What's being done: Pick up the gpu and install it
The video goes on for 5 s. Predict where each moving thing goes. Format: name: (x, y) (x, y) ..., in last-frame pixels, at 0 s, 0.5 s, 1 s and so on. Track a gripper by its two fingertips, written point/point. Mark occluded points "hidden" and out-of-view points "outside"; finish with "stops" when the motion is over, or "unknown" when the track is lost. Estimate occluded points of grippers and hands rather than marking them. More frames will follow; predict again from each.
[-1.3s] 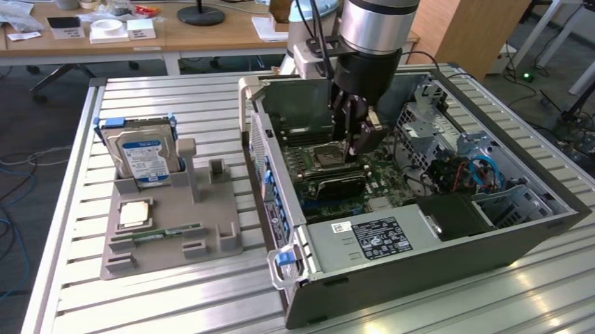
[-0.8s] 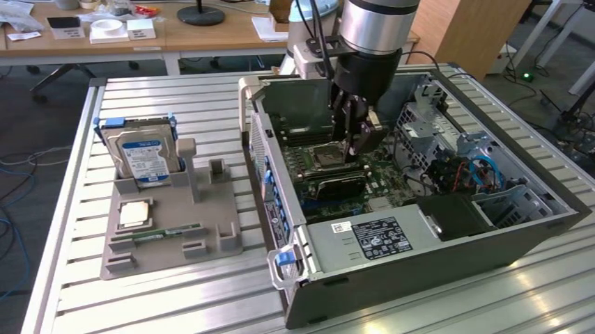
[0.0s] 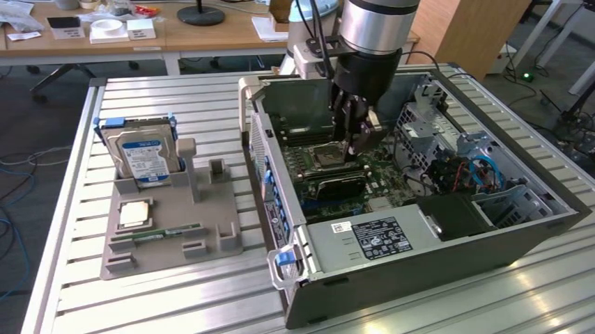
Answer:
gripper: (337, 140)/(347, 161) (338, 145)/(345, 158) (342, 151)/(343, 152) (343, 153)/(343, 153) (342, 157)/(342, 157) (341, 160)/(341, 160) (341, 160)/(341, 160) (341, 160)/(341, 160) (340, 162)/(341, 162) stops

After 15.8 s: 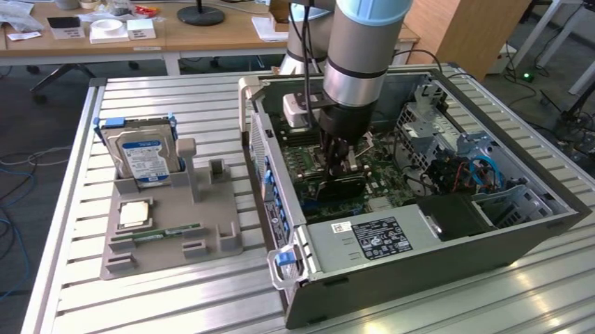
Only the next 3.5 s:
gripper: (329, 178)/(329, 178) (330, 173)/(330, 174) (332, 169)/(332, 170) (332, 169)/(332, 169) (333, 169)/(334, 169) (334, 168)/(334, 168) (336, 161)/(336, 162) (338, 153)/(338, 153)

